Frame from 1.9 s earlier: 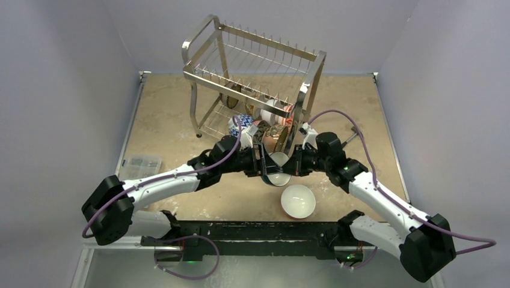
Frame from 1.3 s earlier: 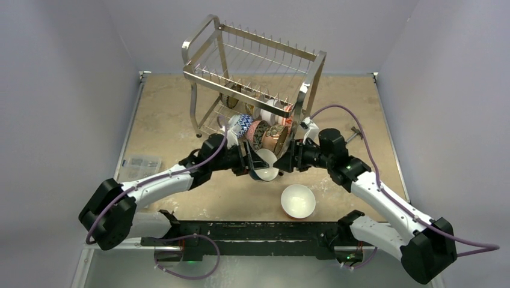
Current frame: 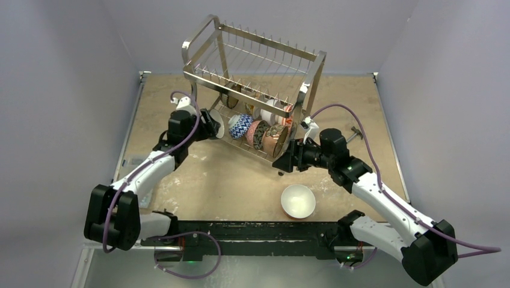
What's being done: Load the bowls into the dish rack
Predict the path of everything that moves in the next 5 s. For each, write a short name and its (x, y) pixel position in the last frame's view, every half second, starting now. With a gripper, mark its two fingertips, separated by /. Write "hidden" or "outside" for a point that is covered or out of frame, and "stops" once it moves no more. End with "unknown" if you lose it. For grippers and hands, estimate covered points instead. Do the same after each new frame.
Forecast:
two-tier metal dish rack: (253, 95) (253, 95) (253, 95) (253, 95) (253, 95) (253, 95) (251, 96) (243, 100) (237, 106) stops
robot's left gripper: (205, 127)/(218, 124) (200, 121)/(215, 119) (204, 118)/(219, 119) (204, 114)/(218, 118) (209, 114)/(222, 119) (203, 111)/(222, 118) (196, 107)/(219, 111) (196, 126)/(219, 129) (217, 146)/(236, 151) (228, 160)/(241, 164) (231, 167)/(241, 170)
robot's right gripper: (273, 164)/(283, 161) (273, 164)/(284, 161) (274, 165)/(284, 162) (275, 166)/(285, 162) (275, 167)/(285, 164) (275, 167)/(285, 164) (275, 167)/(286, 164) (274, 167)/(286, 164) (276, 169)/(289, 167) (292, 177)/(307, 180) (302, 195)/(315, 199)

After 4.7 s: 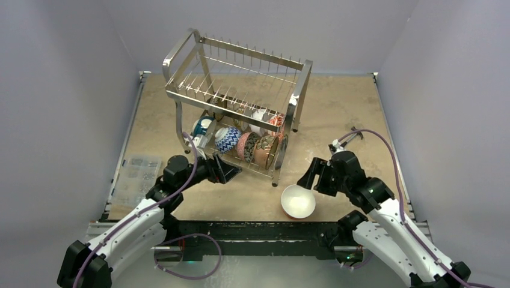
white bowl: (298, 201) (298, 199) (296, 195) (292, 193) (289, 191) (286, 186) (281, 180) stops
robot's left gripper: (229, 165)/(240, 168) (232, 165)/(243, 167) (234, 163)/(244, 165) (239, 168)/(248, 170) (238, 167)/(248, 169) (243, 171)/(252, 173) (264, 186)/(270, 188) (273, 192)/(282, 190) (276, 182)/(285, 179) (278, 186)/(289, 182) (279, 186)/(286, 183)
robot's right gripper: (298, 182)/(313, 187) (303, 199)/(313, 202) (307, 204)/(307, 204) (300, 195)/(304, 196) (303, 189)/(303, 189) (302, 184)/(302, 184) (292, 175)/(293, 175) stops

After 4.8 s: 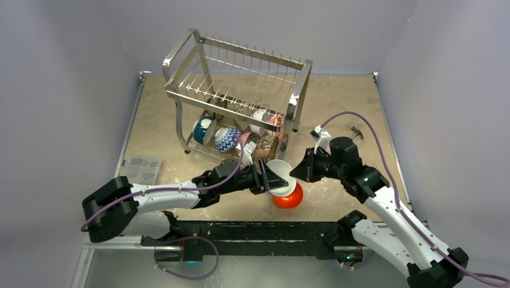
white bowl: (280, 178) (279, 181) (275, 167) (275, 152) (272, 145) (270, 129) (262, 81) (241, 56) hidden hidden hidden
robot's left gripper: (280, 186)/(287, 183) (277, 188)/(285, 186) (272, 170)/(282, 172) (272, 155)/(282, 156) (271, 151)/(281, 154) (265, 135)/(275, 140) (266, 84)/(276, 87) (237, 61)/(251, 61) (209, 49)/(226, 57) (203, 53)/(217, 66) (193, 50)/(204, 64)
robot's right gripper: (290, 173)/(290, 173) (283, 168)/(296, 165) (291, 155)/(307, 152) (290, 146)/(306, 144) (294, 148)/(308, 142) (301, 154)/(314, 145) (294, 158)/(307, 150) (293, 161)/(307, 154) (289, 162)/(304, 156) stops

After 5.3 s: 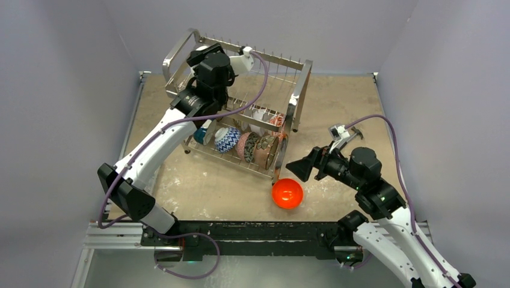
white bowl: (207, 61) (207, 67) hidden hidden (228, 83) stops
robot's left gripper: (195, 52)/(205, 66) (196, 48)/(214, 70) (207, 52)/(231, 73) (225, 57)/(249, 78) (238, 71)/(260, 90) (225, 101)/(242, 116) (221, 143)/(233, 152) (233, 180)/(243, 178) (244, 183)/(252, 181) (263, 205)/(274, 206) (272, 195)/(284, 196)
robot's right gripper: (287, 164)/(302, 158) (287, 164)/(302, 158) (287, 164)/(302, 158) (287, 164)/(302, 159) (288, 163)/(305, 160) (297, 167)/(315, 171) (292, 185)/(308, 192) (291, 198)/(297, 200) (294, 198)/(294, 198) (290, 193)/(290, 194) (287, 192)/(288, 192)

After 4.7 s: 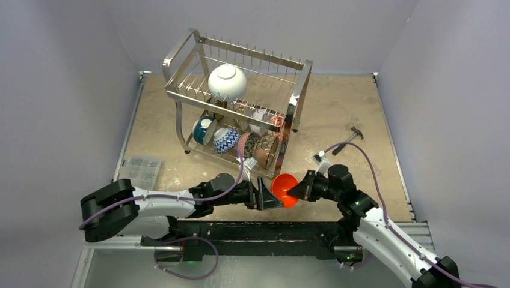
orange bowl: (284, 190) (284, 190) (284, 189) (281, 186) (270, 183) (256, 181) (259, 182) (267, 182) (275, 182) (279, 185) (280, 181)
robot's left gripper: (272, 201)/(283, 203) (278, 192)/(290, 193) (282, 192)/(290, 193) (279, 190)/(286, 190) (265, 183)/(271, 185) (248, 166)/(250, 167) (248, 160)/(250, 161) (257, 171)/(259, 172) (265, 168)/(268, 169) (256, 183)/(271, 183) (269, 188)/(283, 188)
robot's right gripper: (288, 192)/(289, 192) (287, 191)/(287, 191) (286, 189)/(287, 189) (283, 186)/(288, 185) (278, 183)/(288, 180) (282, 175)/(293, 173) (281, 176)/(292, 173) (277, 178)/(284, 174) (279, 180)/(280, 180) stops

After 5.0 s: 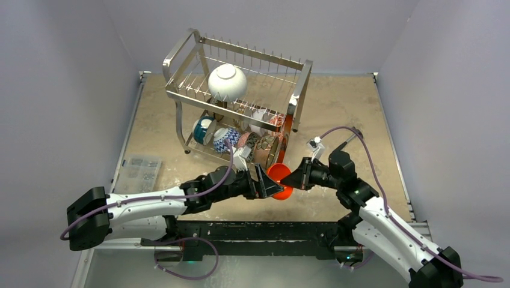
white bowl: (228, 83) (228, 83) (228, 83) (228, 83) (228, 83) hidden hidden (219, 80) (213, 78) stops
orange bowl: (280, 181) (278, 181) (273, 178) (267, 160) (289, 137) (276, 94) (268, 64) hidden (261, 75) (249, 73) (249, 73)
robot's left gripper: (269, 188)/(283, 188) (272, 185)/(280, 186) (265, 183)/(274, 185) (256, 165)/(266, 170) (285, 135)/(295, 143) (267, 65)/(283, 70) (250, 69)/(266, 78) (238, 70)/(240, 71) (245, 71)/(246, 72) (235, 70)/(237, 71) (233, 68)/(241, 75)
robot's right gripper: (281, 180)/(281, 180) (281, 179)/(281, 179) (276, 177)/(284, 173) (285, 163)/(298, 161) (285, 166)/(299, 166) (284, 170)/(298, 170) stops

